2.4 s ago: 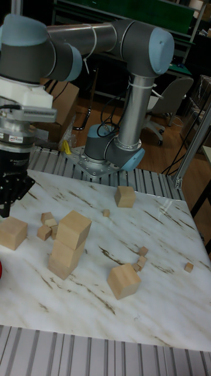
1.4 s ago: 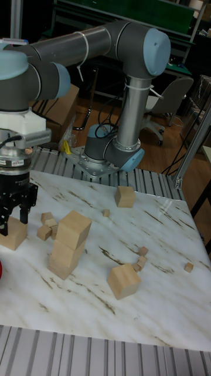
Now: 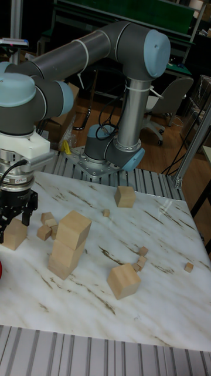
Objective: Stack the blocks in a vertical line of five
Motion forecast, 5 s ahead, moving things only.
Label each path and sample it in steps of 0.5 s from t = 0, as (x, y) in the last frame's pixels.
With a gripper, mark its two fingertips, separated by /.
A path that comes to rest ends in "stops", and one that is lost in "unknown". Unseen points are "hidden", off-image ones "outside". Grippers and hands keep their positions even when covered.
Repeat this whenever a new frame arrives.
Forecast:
large wooden cube: (12, 233) (12, 233) (13, 233) (13, 233) (13, 233) (13, 233) (11, 233) (7, 232) (4, 227) (5, 221) (12, 215)
black two-finger gripper: (0, 243)/(25, 225) (1, 242)/(24, 225) (1, 242)/(23, 225) (4, 239)/(26, 222) (6, 237)/(29, 219) (8, 237)/(27, 222) (5, 236)/(24, 223) (1, 235)/(21, 222) (0, 228)/(19, 217) (1, 221)/(21, 212) (4, 215)/(29, 206)

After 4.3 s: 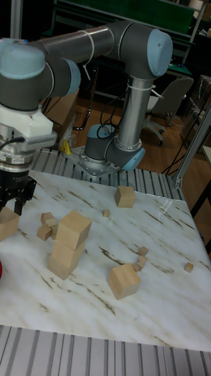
large wooden cube: (2, 224) (9, 218) (16, 214) (22, 220) (29, 216) (37, 204) (57, 202) (77, 200) (84, 201) (83, 203) (82, 203)
black two-finger gripper: (0, 224)/(17, 214) (3, 217)/(26, 208) (7, 213)/(34, 204) (15, 217)/(41, 208) (22, 213)/(48, 204) (30, 201)/(57, 193) (51, 200)/(76, 190) (72, 198)/(95, 188) (80, 199)/(101, 188) (80, 202)/(100, 190) (78, 202)/(98, 191)

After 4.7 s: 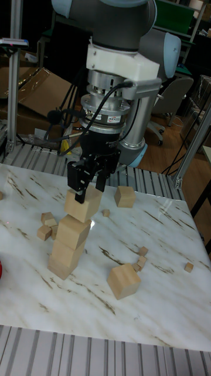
large wooden cube: (83, 204) (81, 203) (79, 203) (76, 202) (78, 206) (80, 210) (80, 210) (79, 211) (78, 211) (79, 212) (79, 213)
black two-finger gripper: (79, 203)/(100, 191) (77, 202)/(97, 191) (75, 202)/(95, 191) (73, 202)/(93, 191) (75, 206)/(95, 194) (77, 210)/(97, 198) (76, 211)/(96, 198) (76, 212)/(95, 199) (75, 212)/(95, 199) (76, 213)/(94, 199) (77, 214)/(94, 200)

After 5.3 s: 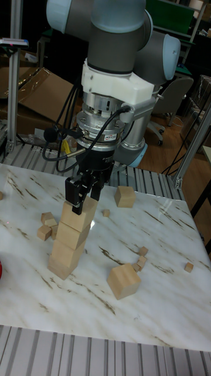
black two-finger gripper: (77, 214)/(94, 200) (74, 213)/(92, 199) (73, 212)/(91, 198) (74, 212)/(92, 198) (74, 212)/(92, 198) (75, 212)/(92, 198) (76, 212)/(92, 198) (74, 213)/(92, 196) (72, 213)/(93, 193) (79, 216)/(101, 197) (88, 220)/(110, 203)

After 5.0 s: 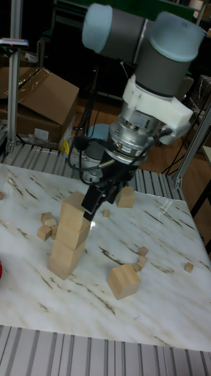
black two-finger gripper: (88, 220)/(110, 203) (93, 221)/(114, 207) (96, 223)/(111, 214) (100, 225)/(109, 219) (107, 225)/(111, 222) (114, 226)/(116, 224) (120, 228)/(122, 226) (125, 234)/(127, 232) (125, 255)/(127, 252) (124, 275)/(126, 273) (122, 277)/(127, 273)

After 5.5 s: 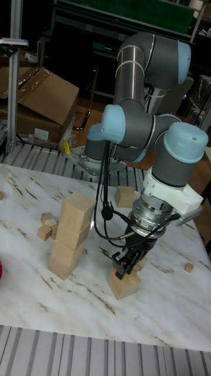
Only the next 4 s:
large wooden cube: (124, 281) (124, 281) (124, 281) (124, 281) (124, 281) (124, 281) (121, 278) (121, 259) (124, 238)
black two-finger gripper: (119, 279)/(128, 273) (115, 280)/(135, 269) (114, 282)/(139, 269) (114, 286)/(140, 273) (115, 288)/(140, 276) (115, 288)/(138, 277) (112, 285)/(135, 274) (113, 266)/(136, 255) (116, 245)/(138, 233)

